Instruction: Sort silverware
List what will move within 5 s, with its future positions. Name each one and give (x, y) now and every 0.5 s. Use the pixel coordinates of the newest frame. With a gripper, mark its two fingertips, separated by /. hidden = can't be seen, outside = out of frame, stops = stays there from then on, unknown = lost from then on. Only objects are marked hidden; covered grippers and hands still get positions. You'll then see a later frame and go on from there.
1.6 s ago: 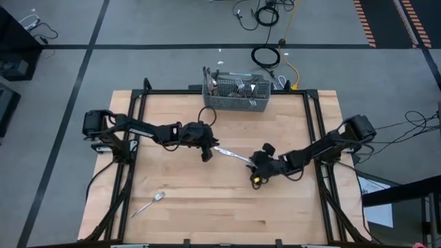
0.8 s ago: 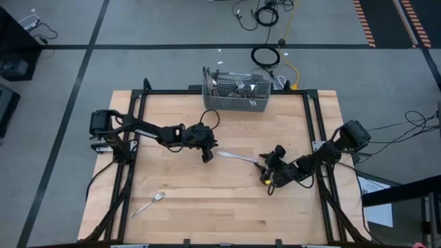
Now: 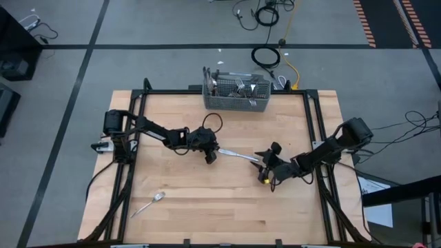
robot's left gripper: (218, 145)/(219, 147) (217, 145)/(218, 147) (218, 140)/(220, 142) (227, 143)/(227, 146) (222, 149)/(223, 151) (223, 153)/(223, 156) (227, 150)/(227, 153) (225, 151)/(225, 153) stops

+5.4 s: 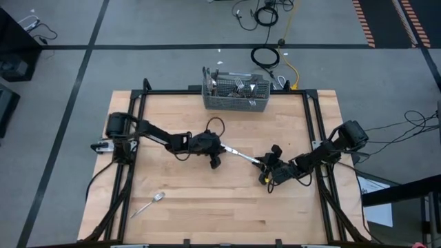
silver table knife: (241, 155) (239, 151) (235, 145) (234, 124) (237, 101) (237, 97) (238, 100) (239, 102) (239, 103) (239, 104) (236, 90)
robot's left gripper: (226, 149)/(227, 151) (222, 130)/(223, 133) (220, 129)/(221, 132) (207, 118)/(209, 121) (202, 112)/(204, 115) (207, 92)/(211, 100) (228, 88)/(229, 100) (235, 93)/(233, 105) (238, 96)/(236, 108) (238, 103)/(237, 105) (236, 95)/(236, 96)
robot's right gripper: (256, 162)/(257, 160) (253, 159)/(254, 157) (245, 150)/(247, 148) (244, 136)/(245, 134) (251, 110)/(253, 107) (250, 105)/(252, 102) (249, 107)/(251, 104) (249, 107)/(250, 104) (248, 108)/(249, 106) (249, 108)/(249, 106) (259, 92)/(259, 92)

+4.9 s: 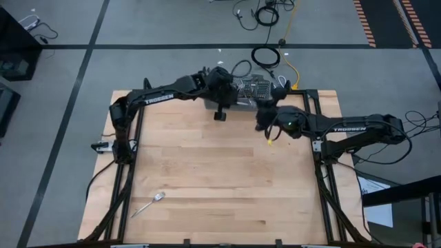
silver table knife: (239, 103) (225, 38) (186, 50) (198, 56) (206, 60) (208, 63) (208, 67) (210, 70) (190, 135) (171, 142) (170, 143)
robot's left gripper: (237, 102)/(237, 103) (226, 41)/(226, 42) (190, 52)/(191, 52) (204, 56)/(204, 56) (211, 59)/(211, 59) (210, 64)/(211, 64) (209, 65)/(211, 65) (211, 66)/(213, 66) (214, 68)/(215, 68) (205, 75)/(206, 77) (180, 120)/(183, 127)
robot's right gripper: (252, 101)/(252, 101) (267, 84)/(267, 84) (265, 87)/(265, 87) (264, 88)/(264, 88) (262, 89)/(262, 89) (260, 91)/(260, 91) (260, 91)/(260, 91) (261, 89)/(261, 89) (242, 85)/(242, 85) (248, 98)/(249, 95) (247, 107)/(250, 98)

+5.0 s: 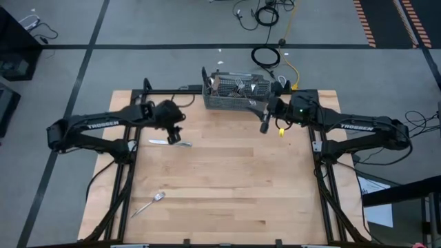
silver table knife: (170, 143) (170, 143) (174, 143) (182, 141) (184, 138) (185, 138) (184, 138) (187, 136) (193, 136) (201, 136) (214, 142)
robot's left gripper: (180, 120)/(183, 127) (175, 134)/(177, 142) (177, 141)/(178, 148) (189, 139)/(189, 139) (201, 123)/(201, 123) (182, 122)/(182, 122) (179, 118)/(179, 118) (179, 123)/(179, 123) (178, 123)/(178, 123) (180, 119)/(180, 119) (192, 127)/(193, 128)
robot's right gripper: (247, 107)/(250, 98) (245, 108)/(248, 99) (245, 108)/(248, 100) (251, 99)/(255, 91) (254, 115)/(256, 109) (217, 127)/(217, 123) (192, 139)/(191, 129) (200, 140)/(201, 134) (205, 140)/(205, 139) (214, 136)/(214, 136) (226, 147)/(226, 147)

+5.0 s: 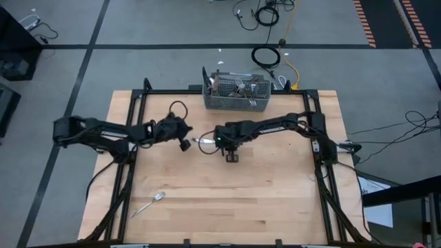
silver table knife: (214, 142) (230, 145) (233, 146) (235, 147) (236, 148) (236, 147) (236, 146) (243, 141) (245, 138) (241, 138) (237, 138)
robot's left gripper: (192, 127)/(193, 128) (207, 136)/(207, 136) (216, 143)/(216, 143) (215, 148)/(215, 149) (215, 149)/(215, 149) (215, 149)/(215, 149) (216, 148)/(216, 148) (219, 132)/(220, 134) (230, 123)/(232, 129) (238, 125)/(239, 134) (244, 133)/(244, 142)
robot's right gripper: (226, 147)/(226, 147) (240, 149)/(240, 149) (242, 151)/(242, 151) (240, 148)/(239, 145) (250, 157)/(250, 147) (255, 153)/(256, 146) (253, 150)/(253, 148) (260, 144)/(261, 142) (254, 140)/(254, 138) stops

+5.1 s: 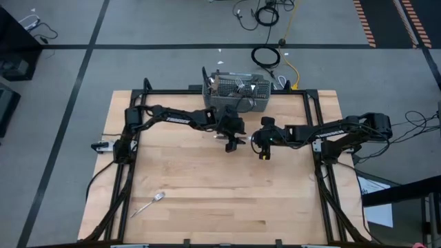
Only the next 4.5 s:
silver table knife: (236, 138) (234, 139) (235, 135) (237, 118) (228, 87) (211, 67) (205, 74) (208, 79) (210, 83) (208, 83)
robot's left gripper: (245, 134)/(245, 142) (246, 133)/(246, 140) (246, 135)/(246, 137) (246, 119)/(247, 121) (237, 59)/(239, 61) (211, 56)/(213, 57) (208, 65)/(210, 65) (211, 70)/(213, 71) (212, 74)/(217, 76) (202, 66)/(210, 69)
robot's right gripper: (252, 139)/(252, 137) (250, 140)/(250, 137) (250, 137)/(250, 135) (265, 126)/(270, 116) (270, 123)/(276, 114) (270, 123)/(276, 114) (270, 122)/(275, 113) stops

